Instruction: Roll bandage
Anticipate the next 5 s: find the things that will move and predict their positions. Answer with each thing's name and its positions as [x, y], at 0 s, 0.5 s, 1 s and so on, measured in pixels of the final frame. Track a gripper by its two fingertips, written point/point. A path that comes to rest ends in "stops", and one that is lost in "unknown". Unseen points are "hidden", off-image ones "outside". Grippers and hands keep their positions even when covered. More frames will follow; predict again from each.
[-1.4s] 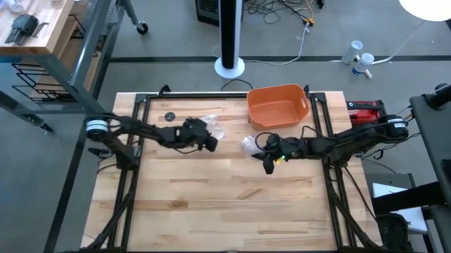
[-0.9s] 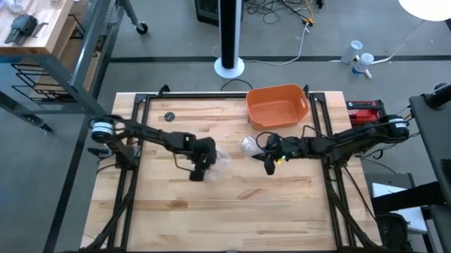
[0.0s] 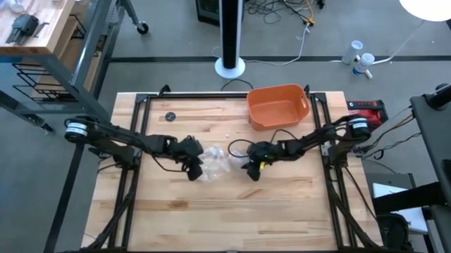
white bandage roll: [239, 159] [239, 159] [239, 159] [242, 157] [249, 151] stops
clear plastic bag: [213, 164] [210, 164] [207, 165] [204, 166] [199, 167] [194, 166] [189, 164] [187, 165] [200, 153] [226, 135] [237, 134]
robot's left gripper: [202, 163]/[202, 163] [206, 163]/[206, 163] [218, 159]/[218, 159] [215, 158]/[218, 160] [212, 159]/[219, 165] [210, 160]/[215, 166] [204, 157]/[210, 162] [198, 159]/[205, 165] [217, 161]/[217, 162] [227, 145]/[227, 145] [237, 144]/[237, 144]
robot's right gripper: [242, 167]/[243, 164] [235, 171]/[235, 168] [236, 169]/[236, 166] [247, 163]/[248, 160] [252, 159]/[253, 156] [251, 160]/[251, 157] [251, 160]/[251, 157] [251, 160]/[251, 157] [250, 161]/[251, 158] [247, 162]/[247, 158] [250, 157]/[251, 155]

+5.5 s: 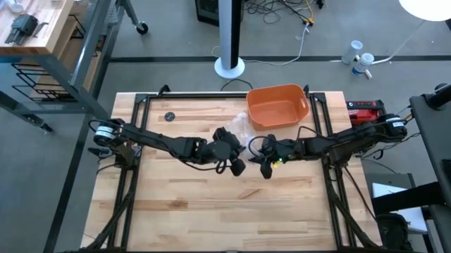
white bandage roll: [247, 146] [248, 144] [249, 144] [245, 133] [246, 124] [246, 118] [244, 120] [245, 123] [246, 126] [247, 128] [253, 130]
clear plastic bag: [240, 130] [240, 136] [238, 136] [241, 132] [242, 124] [242, 119] [240, 121] [240, 124] [241, 126] [243, 128] [251, 131]
robot's left gripper: [245, 148]/[245, 148] [242, 149]/[242, 149] [243, 148]/[243, 148] [250, 147]/[250, 147] [257, 134]/[257, 134] [259, 125]/[259, 125] [245, 122]/[245, 122] [243, 131]/[243, 131] [249, 134]/[249, 134] [250, 137]/[250, 137] [251, 143]/[252, 147]
robot's right gripper: [249, 158]/[250, 155] [249, 153]/[250, 149] [248, 151]/[249, 148] [245, 144]/[247, 138] [248, 134]/[255, 120] [253, 128]/[258, 112] [270, 124]/[274, 107] [260, 132]/[262, 114] [252, 130]/[255, 116] [252, 123]/[252, 123] [255, 122]/[255, 122]

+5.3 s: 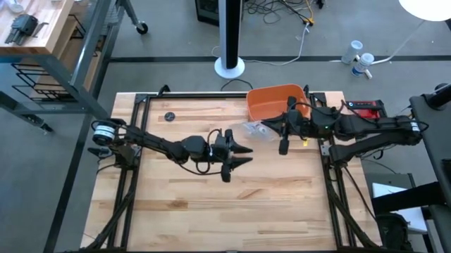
white bandage roll: [260, 131] [272, 136] [263, 142] [257, 146] [251, 150] [248, 154] [245, 157] [244, 160] [243, 157] [244, 161] [243, 165]
clear plastic bag: [259, 131] [271, 136] [262, 142] [256, 147] [250, 151] [247, 154] [245, 158] [244, 161] [243, 158] [244, 162] [242, 166]
robot's left gripper: [253, 151]/[253, 158] [245, 139]/[246, 150] [248, 131]/[250, 144] [250, 137]/[252, 146] [249, 148]/[249, 148] [248, 153]/[248, 153] [247, 155]/[247, 155] [247, 155]/[247, 155] [246, 153]/[246, 153] [245, 155]/[245, 155] [244, 160]/[244, 160]
robot's right gripper: [262, 122]/[262, 122] [272, 126]/[272, 126] [262, 132]/[262, 132] [256, 137]/[256, 137] [256, 141]/[256, 137] [252, 159]/[247, 146] [245, 157]/[242, 145] [244, 153]/[243, 150] [246, 155]/[245, 151] stops

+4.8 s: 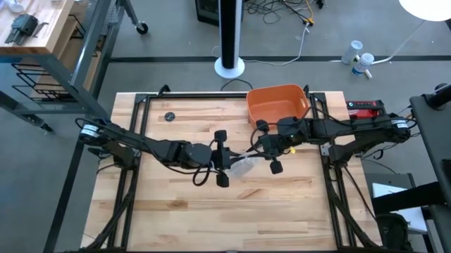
robot's left gripper: [245, 157]/[245, 157] [243, 161]/[243, 161] [241, 165]/[241, 165] [242, 160]/[242, 160] [242, 156]/[242, 156] [242, 156]/[242, 156] [239, 157]/[239, 157] [237, 159]/[237, 159] [237, 158]/[237, 158] [237, 163]/[237, 163] [230, 157]/[230, 157]
robot's right gripper: [248, 156]/[247, 153] [247, 156]/[246, 152] [259, 151]/[258, 148] [263, 162]/[262, 159] [266, 158]/[265, 154] [267, 160]/[265, 154] [267, 165]/[265, 161] [262, 169]/[259, 162] [254, 173]/[250, 161] [251, 169]/[248, 162] [249, 168]/[249, 167]

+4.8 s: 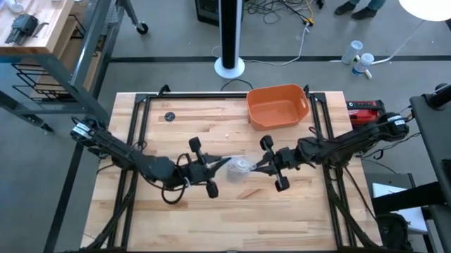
white bandage roll: [239, 168] [238, 167] [242, 166] [236, 160] [231, 158] [228, 163] [229, 164] [232, 161] [233, 161] [238, 161] [243, 162]
clear plastic bag: [238, 169] [237, 167] [241, 166] [236, 160] [232, 158] [228, 163] [229, 164] [231, 162] [232, 160] [237, 160] [244, 162]
robot's left gripper: [231, 157]/[231, 157] [231, 161]/[231, 161] [229, 162]/[229, 162] [226, 148]/[226, 148] [229, 150]/[229, 150] [220, 155]/[220, 155] [220, 147]/[220, 147] [223, 148]/[223, 148] [225, 151]/[225, 151] stops
robot's right gripper: [251, 169]/[250, 168] [248, 169]/[248, 169] [255, 170]/[253, 165] [258, 166]/[256, 156] [265, 162]/[263, 153] [258, 160]/[257, 151] [243, 165]/[242, 155] [238, 165]/[238, 154] [238, 161]/[238, 160] [252, 156]/[252, 156] [251, 159]/[251, 159]

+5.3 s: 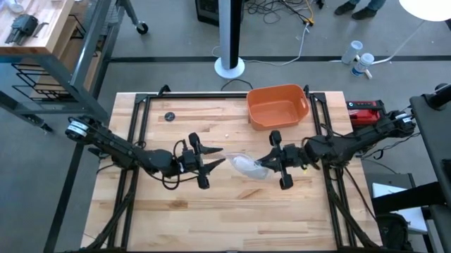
white bandage roll: [246, 166] [247, 171] [245, 172] [244, 173] [243, 174] [243, 175] [237, 177] [235, 178] [234, 179] stops
clear plastic bag: [248, 167] [250, 171] [247, 173] [244, 174] [244, 175] [244, 175] [239, 177] [237, 178] [236, 179] stops
robot's left gripper: [223, 150]/[225, 159] [226, 161]/[226, 174] [228, 161]/[228, 174] [236, 170]/[236, 175] [236, 173]/[236, 174] [236, 168]/[236, 168] [232, 172]/[232, 172] stops
robot's right gripper: [255, 163]/[255, 163] [256, 166]/[256, 166] [253, 169]/[253, 169] [249, 169]/[249, 169] [250, 175]/[250, 175] [256, 177]/[254, 173] [261, 165]/[261, 156] [248, 169]/[247, 160] [231, 177]/[231, 169] [228, 175]/[227, 170] [228, 175]/[228, 174]

